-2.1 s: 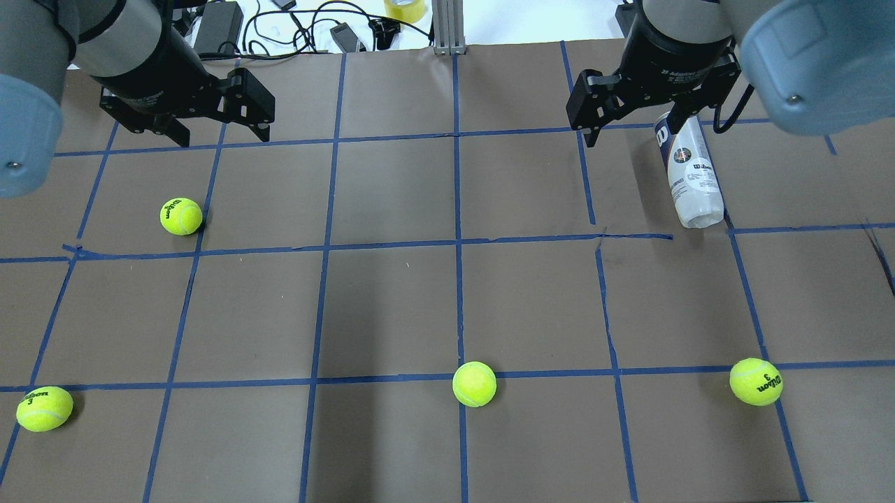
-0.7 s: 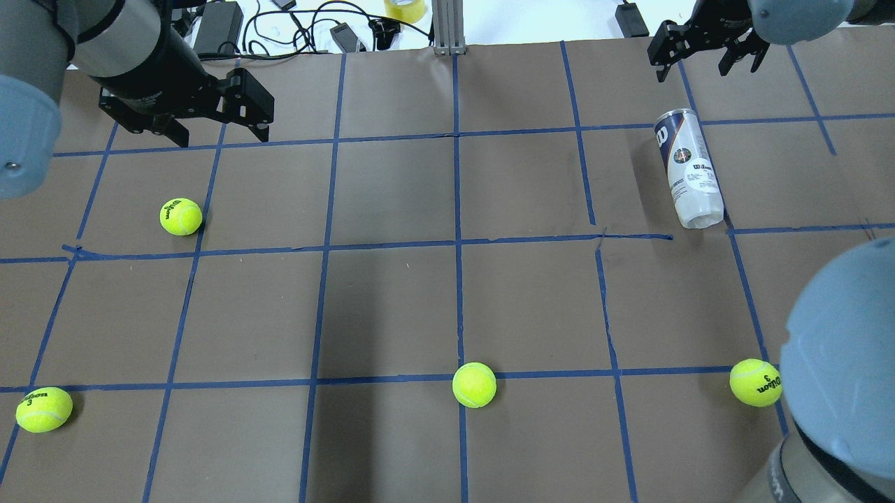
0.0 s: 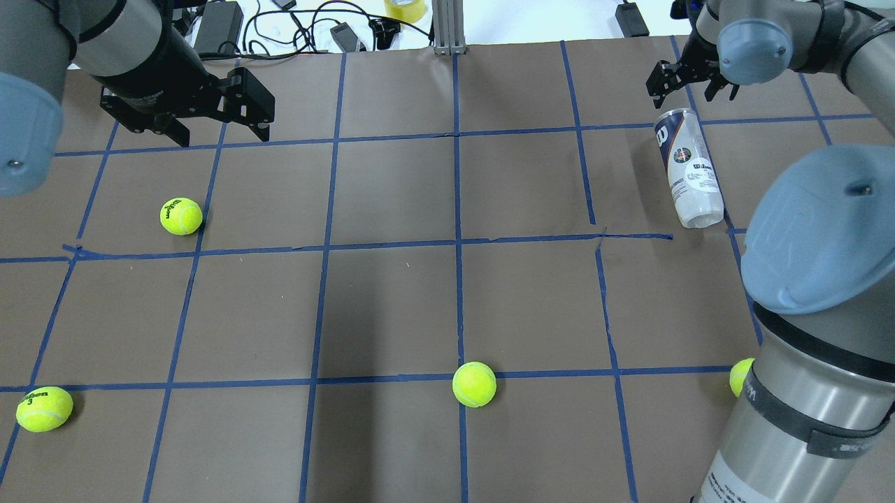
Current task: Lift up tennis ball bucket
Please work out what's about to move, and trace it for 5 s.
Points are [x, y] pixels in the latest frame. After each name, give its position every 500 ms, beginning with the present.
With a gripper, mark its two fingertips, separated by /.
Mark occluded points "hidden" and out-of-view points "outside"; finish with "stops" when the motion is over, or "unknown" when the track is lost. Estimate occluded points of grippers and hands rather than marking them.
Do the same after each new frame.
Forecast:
white and navy tennis ball can: [689, 169] [692, 170] [694, 171] [695, 171] [687, 155] [616, 144] [551, 164] [494, 191] [479, 205] [463, 215] [450, 223]
robot's right gripper: [659, 105]/[706, 98] [654, 124]/[700, 117] [657, 136]/[700, 129] [660, 138]/[697, 133] [656, 118]/[691, 113] [576, 108]/[610, 98] [505, 128]/[534, 106] [434, 172]/[455, 142] [419, 198]/[432, 165] [404, 217]/[412, 183] [393, 239]/[394, 204]

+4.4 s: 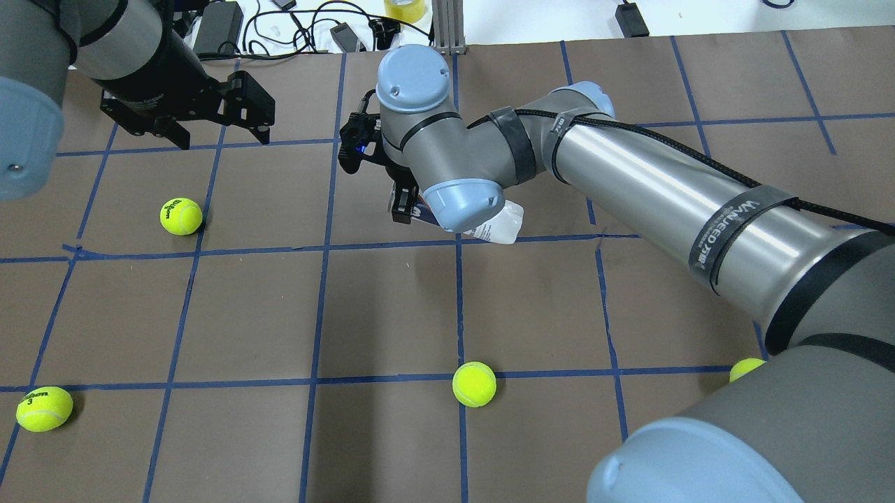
white and navy tennis ball can: [464, 214] [451, 222] [439, 229] [430, 233] [422, 237] stops
robot's left gripper: [191, 143]/[264, 137] [191, 143]/[264, 137] [191, 143]/[264, 137] [191, 143]/[264, 137] [191, 143]/[264, 137] [191, 143]/[264, 137] [190, 143]/[263, 137] [201, 147]/[272, 141] [249, 160]/[314, 152] [313, 209]/[365, 200] [336, 235]/[377, 217]
robot's right gripper: [406, 214]/[414, 180] [394, 237]/[396, 202] [390, 244]/[389, 210] [372, 247]/[378, 201] [399, 208]/[409, 163] [468, 145]/[485, 99] [544, 109]/[572, 68] [572, 88]/[620, 56] [612, 94]/[677, 69] [648, 106]/[727, 79] [663, 103]/[745, 74]

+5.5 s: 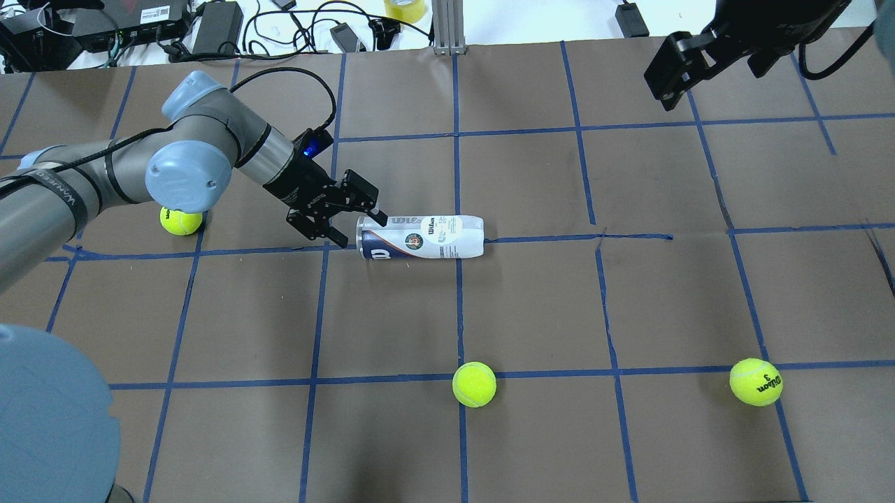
white and navy tennis ball can: [421, 238] [421, 238] [426, 235] [436, 228] [424, 211] [404, 176] [402, 159] [397, 149] [393, 149] [389, 149] [383, 148]
robot's left gripper: [348, 243]/[384, 223] [354, 241]/[387, 222] [374, 236]/[392, 225] [383, 225]/[390, 219] [396, 188]/[399, 185] [396, 147]/[398, 146] [393, 125]/[396, 125] [412, 129]/[415, 129] [407, 131]/[410, 132] [408, 137]/[413, 138] [392, 110]/[436, 120]
robot's right gripper: [667, 101]/[749, 72] [684, 97]/[767, 69] [710, 90]/[795, 67] stops

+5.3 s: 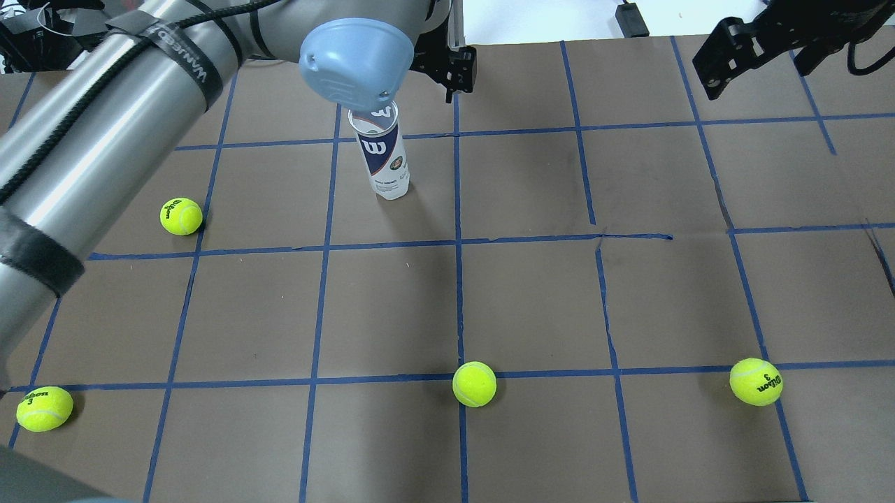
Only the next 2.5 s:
robot's left gripper: [384, 82]/[445, 96] [356, 79]/[423, 92] [284, 88]/[358, 97] [243, 110]/[319, 119] [222, 122]/[299, 127] [224, 124]/[301, 126]

